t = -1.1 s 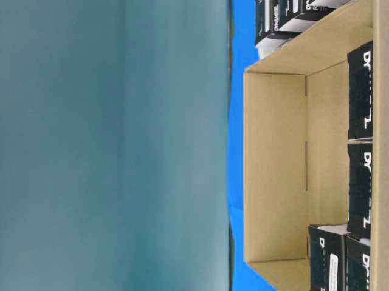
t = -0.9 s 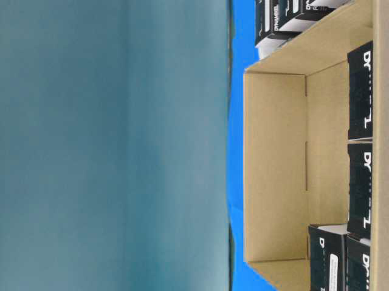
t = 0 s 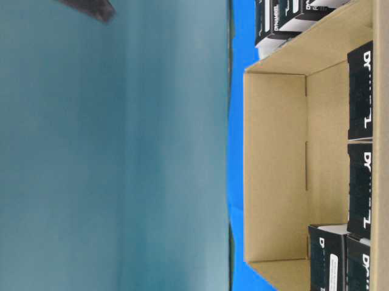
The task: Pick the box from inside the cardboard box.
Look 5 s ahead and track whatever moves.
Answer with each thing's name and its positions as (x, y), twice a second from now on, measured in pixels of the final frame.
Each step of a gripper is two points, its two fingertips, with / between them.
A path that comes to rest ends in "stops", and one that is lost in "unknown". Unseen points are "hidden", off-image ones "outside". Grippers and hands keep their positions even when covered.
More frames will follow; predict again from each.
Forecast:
small black and white Dynamixel box: (334, 261) (334, 261) (334, 261) (334, 261) (334, 261) (334, 261) (334, 261) (334, 261) (334, 261) (334, 261) (326, 257)
black robot gripper: (111, 15)/(108, 14) (172, 89)/(169, 89) (199, 147)/(195, 146) (217, 195)/(213, 193) (249, 226)/(245, 223) (276, 245)/(266, 234) (301, 262)/(282, 239) (327, 280)/(305, 255) (335, 283)/(313, 258) (339, 278)/(319, 255) (324, 268)/(307, 250)

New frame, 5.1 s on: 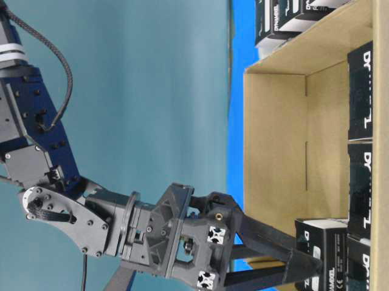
small black and white Dynamixel box: (325, 256) (321, 254) (320, 255) (322, 255) (320, 254) (270, 244) (160, 169) (99, 74) hidden hidden hidden
black robot gripper: (322, 267)/(306, 250) (315, 259)/(301, 243) (323, 268)/(304, 251) (349, 267)/(323, 247) (352, 263)/(330, 246) (293, 249)/(279, 237) (171, 173)/(165, 168) (111, 76)/(106, 79) outside outside outside

